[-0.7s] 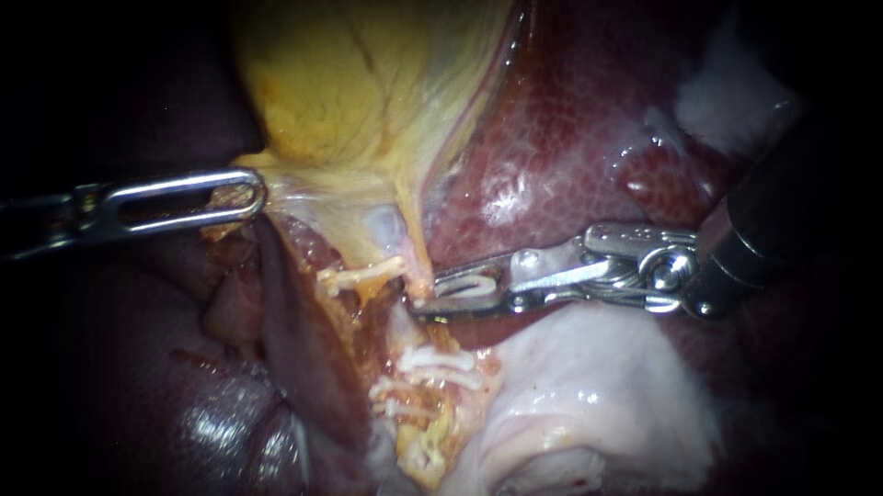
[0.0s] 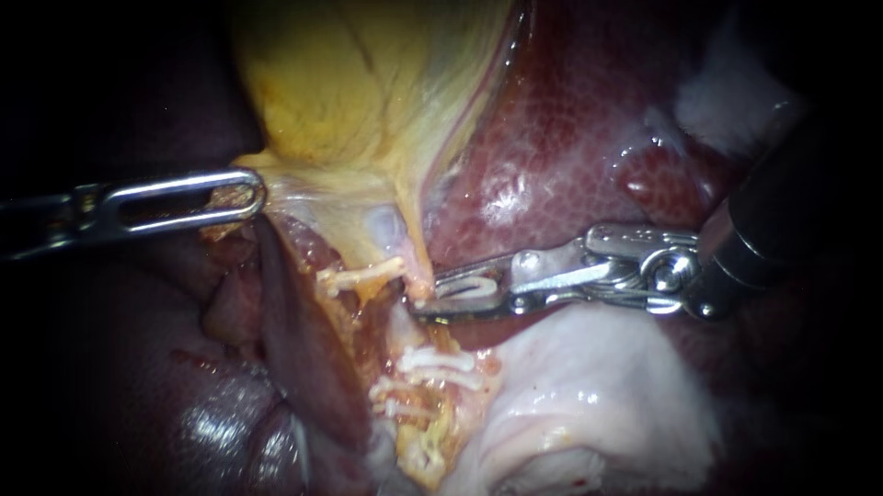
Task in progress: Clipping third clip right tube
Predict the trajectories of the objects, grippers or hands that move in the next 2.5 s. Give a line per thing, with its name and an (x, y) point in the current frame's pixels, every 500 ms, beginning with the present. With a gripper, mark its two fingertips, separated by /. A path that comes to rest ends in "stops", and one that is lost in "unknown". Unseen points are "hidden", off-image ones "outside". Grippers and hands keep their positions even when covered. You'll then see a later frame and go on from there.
white surgical clip: (454, 292) (447, 288) (435, 304) (415, 353) (413, 361) (407, 327)
right gripper: (415, 314)/(408, 284) (409, 315)/(402, 277) (398, 338)/(393, 289) (378, 394)/(378, 329) (375, 401)/(377, 343) (371, 361)/(364, 311)

